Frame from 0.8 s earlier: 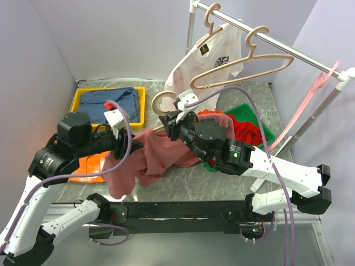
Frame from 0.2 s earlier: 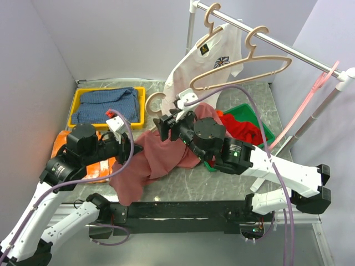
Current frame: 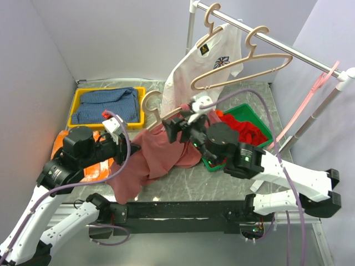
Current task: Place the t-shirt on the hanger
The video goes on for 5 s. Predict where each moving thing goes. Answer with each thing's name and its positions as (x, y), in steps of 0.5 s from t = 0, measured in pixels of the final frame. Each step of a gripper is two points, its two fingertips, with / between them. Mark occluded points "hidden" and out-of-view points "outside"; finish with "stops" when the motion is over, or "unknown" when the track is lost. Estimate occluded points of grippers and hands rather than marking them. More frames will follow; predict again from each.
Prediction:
dusty pink t-shirt: (158, 151) (153, 142) (149, 136) (148, 135) (149, 134) (156, 129) (169, 121) (180, 113) (185, 103) (191, 97) (194, 100)
beige hanger inside pink t-shirt: (161, 119) (152, 110) (144, 103) (143, 102) (145, 101) (156, 94) (174, 83) (190, 73) (195, 58) (202, 52) (210, 59)
empty beige hanger: (244, 64) (244, 65) (244, 65) (244, 65) (244, 65) (244, 67) (246, 68) (247, 70) (249, 71) (246, 71) (242, 70)
pink plastic hanger: (303, 106) (303, 106) (303, 106) (303, 106) (303, 106) (306, 106) (311, 104) (315, 106) (311, 112) (307, 107) (309, 113)
green plastic bin: (233, 137) (232, 137) (232, 137) (231, 138) (228, 151) (227, 159) stops
red garment: (239, 135) (237, 136) (237, 136) (237, 138) (236, 149) (236, 157) (238, 160) (240, 162) stops
crumpled orange garment: (208, 124) (207, 124) (206, 125) (204, 130) (202, 146) (202, 157) (205, 159) stops
robot's left gripper: (139, 146)/(140, 146) (131, 142)/(131, 142) (123, 133)/(124, 134) (125, 133)/(126, 134) (125, 133)/(126, 133) (135, 121)/(136, 121) (149, 119)/(149, 119) (163, 102)/(164, 102) (172, 84)/(173, 84) (178, 76)/(178, 77) (185, 92)/(186, 93)
robot's right gripper: (163, 120)/(179, 112) (179, 136)/(194, 133) (194, 148)/(207, 149) (198, 159)/(212, 161) (201, 180)/(214, 183) (207, 188)/(220, 191) (206, 161)/(221, 164) (208, 141)/(223, 145) (202, 146)/(218, 149) (199, 157)/(214, 159) (201, 162)/(216, 164)

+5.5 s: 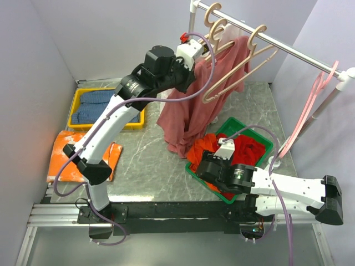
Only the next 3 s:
dusty pink t-shirt: (201, 94) (206, 88) (210, 86) (212, 87) (212, 90) stops
beige hanger inside pink t-shirt: (217, 51) (224, 44) (228, 43) (229, 45) stops
pink plastic hanger: (306, 111) (303, 109) (303, 106) (299, 103) (298, 104) stops
robot's left gripper: (195, 78)/(195, 78) (205, 73)/(206, 74) (208, 68)/(209, 69) (211, 70)/(212, 71) (199, 50)/(218, 64) (164, 70)/(186, 79) (138, 133)/(156, 134)
robot's right gripper: (201, 162)/(216, 165) (202, 163)/(216, 165) (202, 163)/(216, 166) (202, 164)/(216, 167) (202, 164)/(217, 166) (203, 159)/(218, 162) (199, 154)/(214, 154)

